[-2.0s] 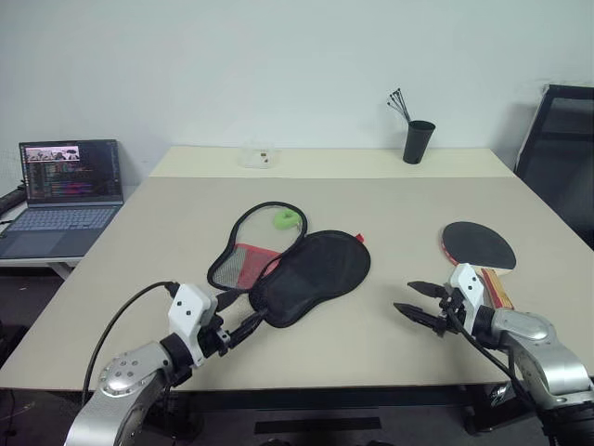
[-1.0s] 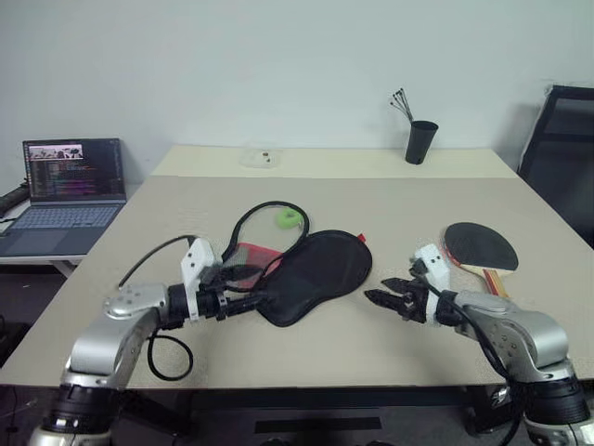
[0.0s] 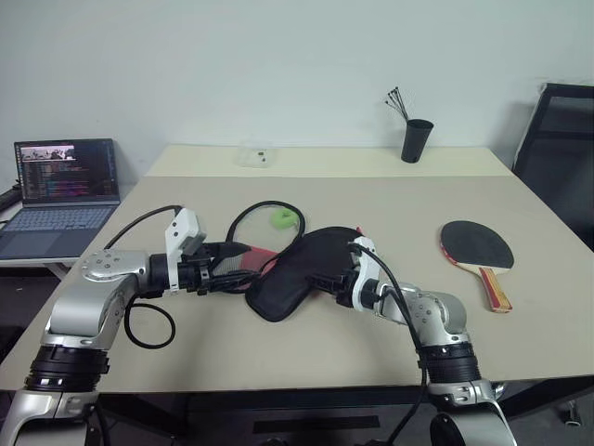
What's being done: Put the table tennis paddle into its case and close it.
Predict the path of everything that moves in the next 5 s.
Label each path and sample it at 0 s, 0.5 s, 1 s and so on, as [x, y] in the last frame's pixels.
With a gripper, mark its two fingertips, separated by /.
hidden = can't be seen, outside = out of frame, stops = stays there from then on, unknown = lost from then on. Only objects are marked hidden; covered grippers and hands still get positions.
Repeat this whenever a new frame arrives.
black and red paddle case: [288, 260] [315, 259] [334, 263] [335, 256] [338, 258] [337, 259] [337, 258] [337, 257] [340, 256] [344, 259] [345, 260]
green ring zipper pull: [284, 218] [297, 221] [306, 226] stops
left gripper: [251, 248]/[261, 274] [260, 256]/[269, 283] [271, 260]/[279, 288] [275, 265]/[282, 294] [279, 267]/[287, 295] [289, 263]/[296, 291] [288, 264]/[295, 292] [286, 265]/[293, 293] [284, 266]/[291, 294] [284, 266]/[292, 294] [290, 260]/[297, 289]
right gripper: [308, 277]/[307, 281] [351, 272]/[351, 276] [378, 273]/[378, 277] [386, 256]/[386, 259] [389, 255]/[389, 258] [422, 261]/[398, 268] [405, 265]/[389, 272] [394, 268]/[387, 274] [393, 269]/[393, 273] [404, 266]/[394, 270] [446, 232]/[420, 252]

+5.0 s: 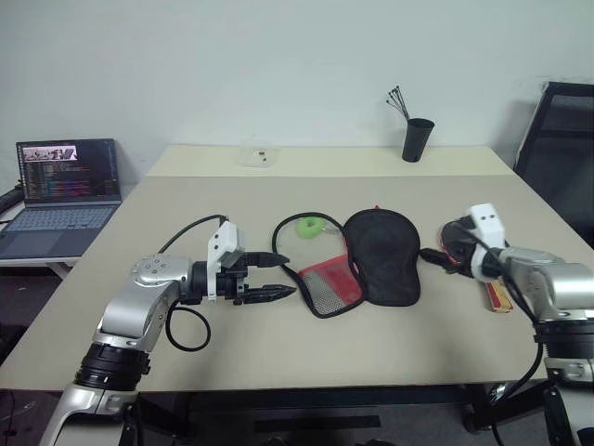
table tennis paddle: [481, 256] [478, 256] [473, 252] [468, 247] [441, 241] [391, 241] [384, 245] stops
left gripper: [290, 260]/[297, 289] [312, 253]/[317, 284] [312, 253]/[317, 283] [308, 256]/[313, 286] [304, 258]/[310, 288] [303, 259]/[309, 289] [303, 259]/[309, 290] [302, 259]/[308, 289] [298, 253]/[305, 282] [268, 268]/[274, 277] [279, 280]/[280, 282]
right gripper: [446, 232]/[420, 252] [484, 255]/[459, 279] [478, 251]/[458, 275] [477, 255]/[467, 270] [454, 252]/[444, 265] [405, 256]/[395, 268] [396, 261]/[387, 272] [395, 258]/[381, 270] [383, 242]/[357, 260] [386, 241]/[358, 263] [381, 251]/[357, 286]

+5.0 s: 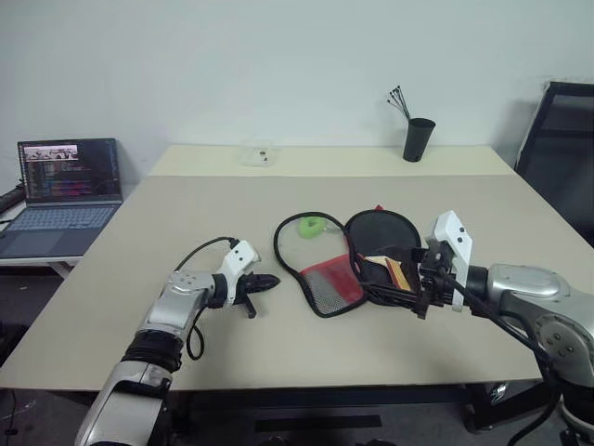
black and red paddle case: [347, 260] [355, 258] [386, 246] [389, 253] [387, 253] [387, 253] [382, 253] [371, 252] [346, 259] [321, 284] [329, 308]
table tennis paddle: [384, 246] [390, 248] [393, 248] [390, 247] [388, 246] [388, 246] [383, 246] [371, 246] [346, 252] [322, 275] [329, 295]
green ring zipper pull: [311, 227] [316, 226] hidden hidden hidden [316, 227] [312, 227] [306, 227] [293, 229] [274, 239] [275, 253]
left gripper: [279, 280]/[280, 282] [304, 266]/[305, 269] [377, 205]/[378, 209] [387, 221]/[389, 224] [350, 214]/[352, 218] [320, 222]/[321, 226] [309, 235]/[310, 238] [295, 255]/[295, 257] [283, 271]/[283, 274] [276, 292]/[276, 295] [277, 301]/[277, 304]
right gripper: [381, 251]/[357, 286] [381, 249]/[362, 284] [426, 256]/[404, 287] [450, 248]/[422, 271] [444, 242]/[415, 254] [435, 252]/[408, 257] [415, 260]/[396, 264] [391, 263]/[383, 267] [356, 270]/[355, 274] [333, 295]/[332, 298] [345, 319]/[344, 322]

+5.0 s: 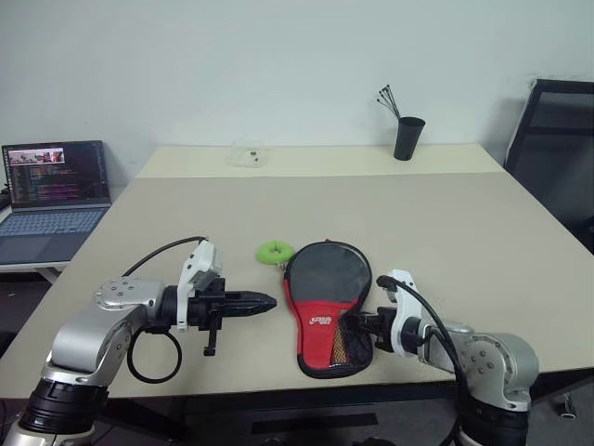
left gripper: [277, 301]/[277, 304] [277, 302]/[277, 305] [273, 302]/[273, 305] [256, 272]/[269, 296] [248, 238]/[271, 260] [265, 242]/[289, 258] [275, 249]/[285, 257] [283, 252]/[285, 254] [292, 246]/[295, 249] [302, 241]/[304, 244] [325, 240]/[327, 242]
right gripper: [345, 319]/[344, 322] [343, 326]/[342, 330] [368, 308]/[336, 321] [333, 273]/[306, 295] [328, 276]/[302, 298] [324, 278]/[298, 299] [308, 295]/[297, 304] [298, 307]/[296, 309] stops

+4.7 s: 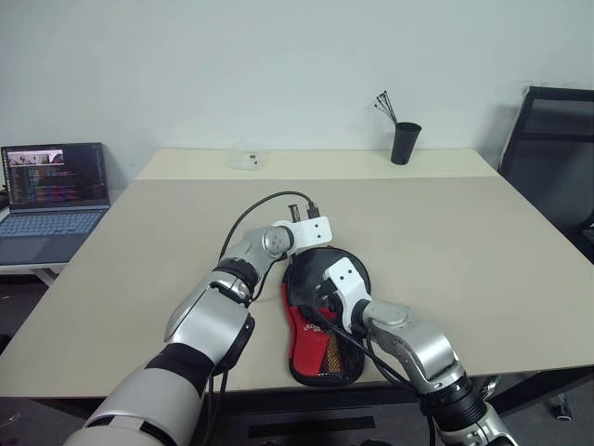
table tennis paddle: [327, 302] [330, 303] [335, 303] [340, 304] [338, 304] [337, 303] [338, 303] [337, 303] [334, 303] [331, 303] [327, 302]
green ring zipper pull: hidden hidden [365, 237] [380, 242] hidden [370, 250] [377, 254] [376, 256] [372, 256] [364, 252] [355, 249]
left gripper: [308, 240]/[311, 242] [335, 240]/[338, 242] [360, 243]/[363, 246] [376, 251]/[379, 253] [385, 250]/[372, 264] [340, 227]/[345, 250] [286, 234]/[299, 257] [278, 235]/[291, 259] [282, 233]/[295, 258] [285, 234]/[298, 260] [286, 235]/[299, 262]
right gripper: [301, 307]/[299, 309] [301, 310]/[299, 313] [300, 314]/[298, 317] [299, 317]/[297, 320] [299, 317]/[297, 320] [300, 316]/[298, 319] [365, 280]/[339, 292] [379, 274]/[355, 285] [377, 278]/[363, 284] [368, 277]/[365, 282] [361, 278]/[358, 282]

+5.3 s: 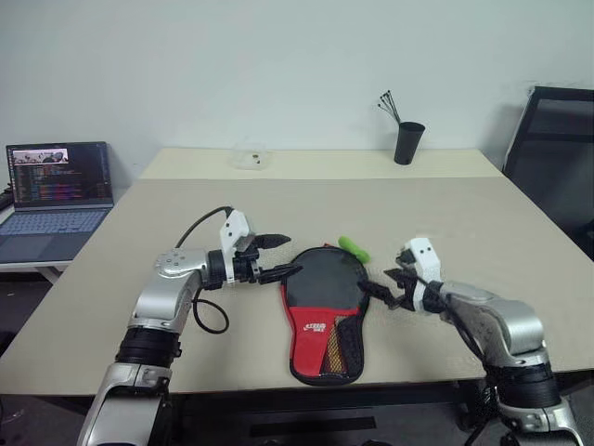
black and red paddle case: [326, 314] [326, 314] [326, 314] [326, 314] [327, 314] [329, 315] [338, 318] stops
table tennis paddle: [327, 302] [327, 302] [327, 302] [327, 302] [328, 302] [330, 303] [340, 306] stops
green ring zipper pull: [355, 249] [355, 249] [355, 249] [355, 244] [355, 243] [382, 260] [407, 304] [403, 370] [386, 423] [371, 421] [361, 409]
left gripper: [291, 239]/[303, 267] [314, 265]/[324, 290] [318, 266]/[328, 291] [335, 263]/[344, 290] [339, 267]/[349, 293] [342, 270]/[352, 296] [349, 272]/[359, 299] [350, 272]/[360, 300] [351, 272]/[361, 300] [351, 271]/[362, 298] [354, 265]/[365, 289]
right gripper: [383, 271]/[357, 283] [372, 233]/[346, 243] [355, 233]/[332, 250] [350, 239]/[343, 247] [351, 242]/[348, 246] [379, 255]/[376, 258] [405, 300]/[402, 304] [395, 371]/[392, 374] [381, 430]/[377, 435] [380, 386]/[369, 411] [385, 283]/[372, 306]

